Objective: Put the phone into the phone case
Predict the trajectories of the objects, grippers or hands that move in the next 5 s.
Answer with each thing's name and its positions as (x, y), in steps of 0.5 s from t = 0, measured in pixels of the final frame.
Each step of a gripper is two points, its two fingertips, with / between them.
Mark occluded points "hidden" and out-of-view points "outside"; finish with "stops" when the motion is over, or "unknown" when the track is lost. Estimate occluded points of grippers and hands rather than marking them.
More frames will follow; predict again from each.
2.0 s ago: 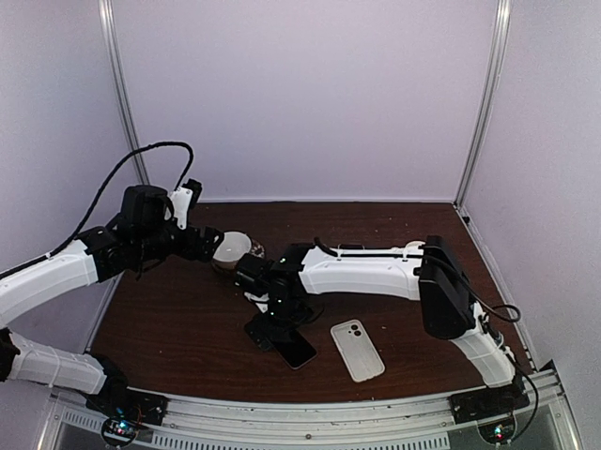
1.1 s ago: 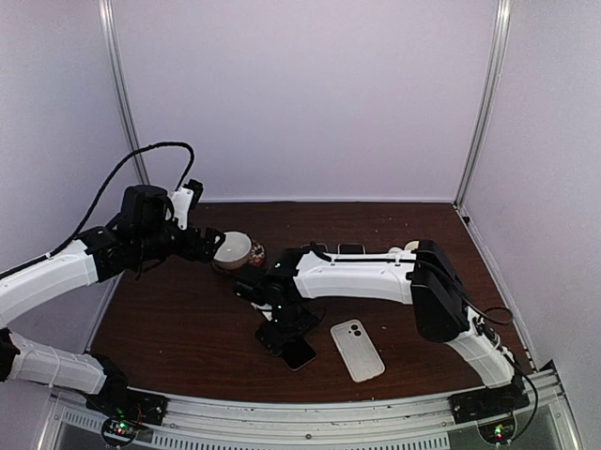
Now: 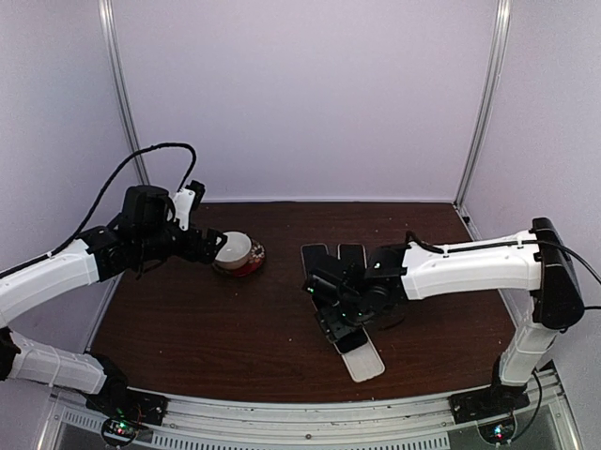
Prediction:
black phone with pink edges: (340, 322) (353, 339) (353, 345) (359, 351) (350, 327) (326, 293) (314, 276) (308, 266) (303, 243) (308, 247) (319, 266)
left gripper: (227, 238)/(212, 260) (230, 242)/(215, 262) (231, 242)/(216, 263) (231, 242)/(216, 263) (242, 246)/(226, 264) (280, 250)/(272, 259) (299, 258)/(293, 268) (295, 260)/(289, 271) (285, 245)/(281, 253) (275, 232)/(277, 257) (278, 243)/(284, 274)
right gripper: (331, 340)/(360, 324) (343, 357)/(375, 346) (341, 363)/(375, 351) (347, 367)/(380, 355) (351, 355)/(378, 341) (328, 319)/(353, 325) (313, 301)/(338, 314) (309, 295)/(331, 311) (308, 269)/(320, 274) (319, 264)/(325, 260) (332, 275)/(339, 270)

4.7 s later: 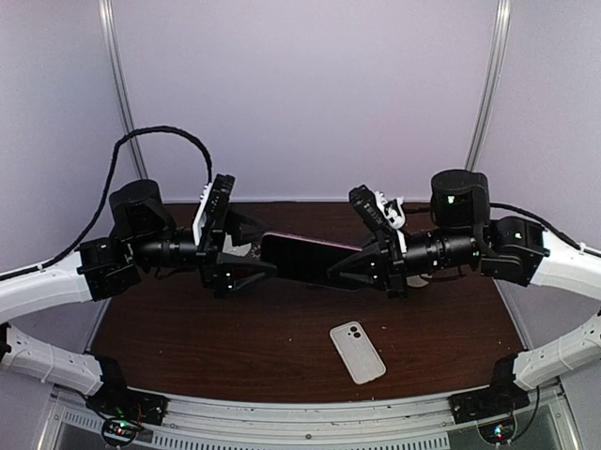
black phone with pink edges: (315, 262) (323, 270) (330, 277) (322, 251) (309, 188) (312, 189) (328, 229) (353, 305) (354, 344) (356, 348) (358, 348)
left gripper: (269, 230)/(277, 270) (286, 255)/(290, 278) (302, 280)/(303, 286) (296, 263)/(298, 269) (288, 214)/(291, 220) (286, 206)/(298, 221) (271, 211)/(278, 240) (254, 237)/(233, 263) (249, 253)/(229, 274) stops
right gripper: (328, 272)/(334, 267) (336, 277)/(342, 272) (345, 282)/(350, 277) (324, 257)/(337, 235) (282, 197)/(306, 234) (290, 175)/(310, 216) (311, 230)/(334, 252) (342, 324)/(371, 314) (338, 347)/(369, 335) (340, 352)/(371, 339) (342, 353)/(372, 340)

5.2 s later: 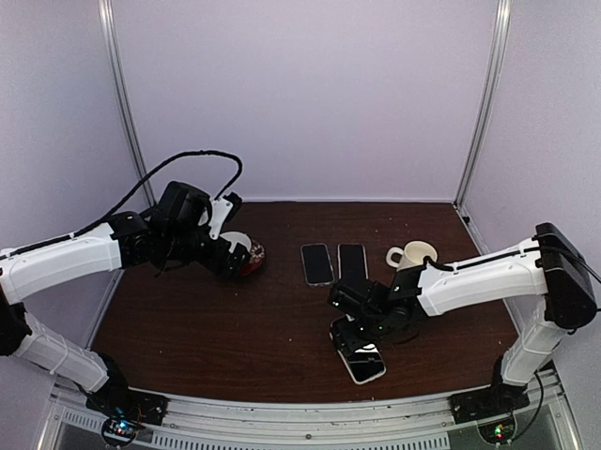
left gripper: (250, 254)/(230, 276) (251, 256)/(231, 277) (251, 256)/(231, 277) (251, 257)/(231, 277) (251, 259)/(232, 277) (283, 306)/(257, 315) (316, 329)/(290, 332) (334, 337)/(310, 339) (332, 336)/(307, 339) (337, 376)/(304, 378) (344, 373)/(310, 376)
right gripper: (343, 354)/(373, 341) (345, 359)/(376, 346) (341, 358)/(377, 343) (377, 356)/(389, 351) (379, 366)/(391, 363) (387, 343)/(400, 344) (378, 344)/(392, 343) (372, 332)/(387, 334) (378, 333)/(393, 336) (388, 354)/(400, 357) (387, 363)/(400, 365)

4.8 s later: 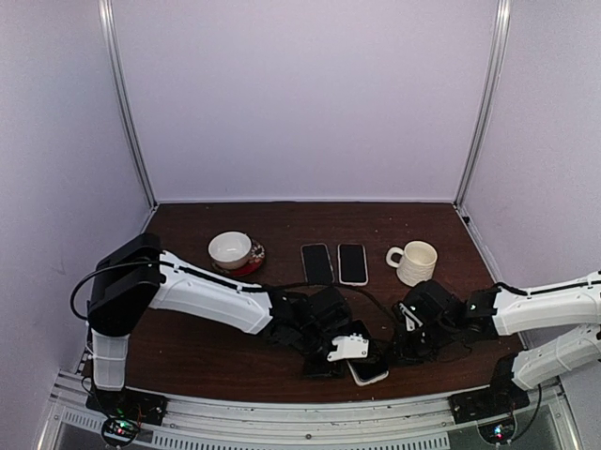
left gripper: (344, 374)/(310, 377) (344, 373)/(311, 375) (339, 344)/(303, 348) (345, 312)/(312, 317) (354, 310)/(329, 315) (354, 316)/(333, 322) (351, 319)/(332, 326) (338, 304)/(319, 310) (326, 294)/(304, 299) (320, 296)/(297, 301) (317, 296)/(294, 301)
right gripper: (388, 361)/(400, 363) (387, 366)/(400, 367) (384, 359)/(397, 361) (380, 352)/(393, 355) (390, 381)/(403, 385) (387, 389)/(401, 387) (385, 387)/(399, 385) (372, 374)/(387, 368) (357, 367)/(377, 357) (351, 371)/(378, 357) (354, 369)/(382, 353)

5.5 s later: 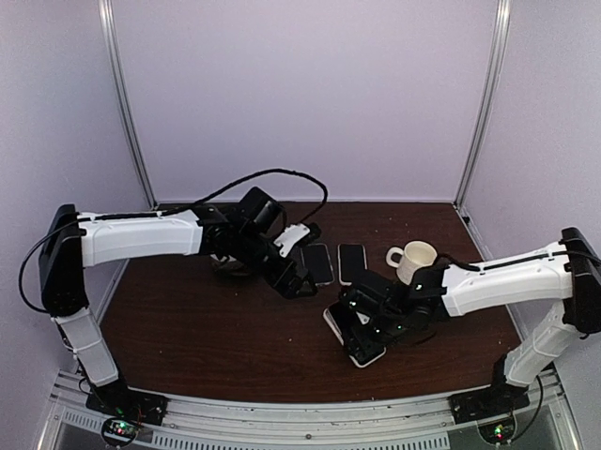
black phone with pink edges: (354, 333) (344, 286) (345, 279) (348, 280) (328, 308) (319, 322) (318, 326) (316, 325) (316, 322) (323, 312) (329, 301)
white phone case: (354, 335) (343, 286) (344, 279) (347, 280) (327, 307) (319, 320) (317, 324) (315, 323) (315, 320) (322, 309) (328, 298)
left gripper: (316, 291)/(289, 297) (325, 252)/(320, 267) (331, 253)/(326, 264) (334, 257)/(330, 266) (317, 285)/(314, 292) (309, 301)/(307, 307) (309, 307)/(307, 313) (307, 308)/(305, 317) (307, 311)/(305, 319) (314, 300)/(312, 307) (317, 290)/(316, 296)
right gripper: (357, 362)/(383, 346) (342, 321)/(368, 328) (346, 317)/(368, 325) (347, 318)/(368, 326) (346, 321)/(369, 300) (339, 321)/(355, 288) (330, 320)/(334, 288) (326, 317)/(328, 284) (326, 315)/(330, 281) (339, 307)/(345, 273) (350, 308)/(353, 280)

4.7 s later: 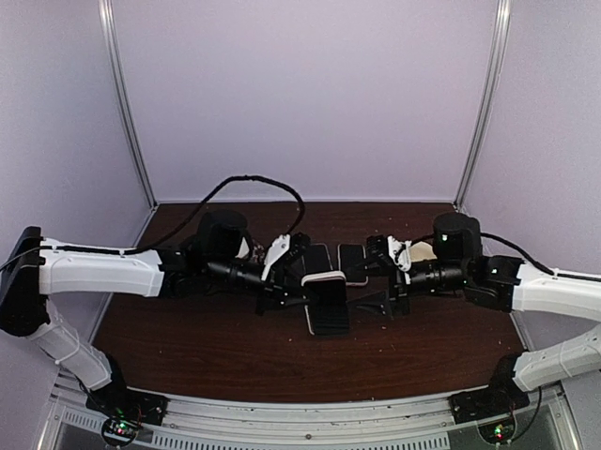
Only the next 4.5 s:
black phone with pink edges: (327, 306) (331, 297) (338, 293) (341, 292) (351, 325) (357, 337) (360, 339) stops
white phone case: (326, 303) (329, 294) (336, 291) (340, 291) (351, 325) (357, 338) (360, 340) stops
left gripper: (317, 294)/(316, 301) (317, 287)/(316, 293) (327, 284)/(325, 289) (333, 289)/(330, 296) (296, 273)/(276, 287) (275, 269)/(253, 282) (266, 267)/(244, 279) (308, 333)/(277, 340) (349, 361)/(315, 367) (353, 362)/(319, 368)
right gripper: (347, 303)/(354, 269) (351, 312)/(353, 287) (347, 308)/(352, 298) (348, 307)/(353, 301) (360, 331)/(371, 336) (363, 335)/(373, 338) (365, 333)/(376, 337) (372, 331)/(383, 335) (380, 327)/(390, 332) (383, 328)/(393, 334)

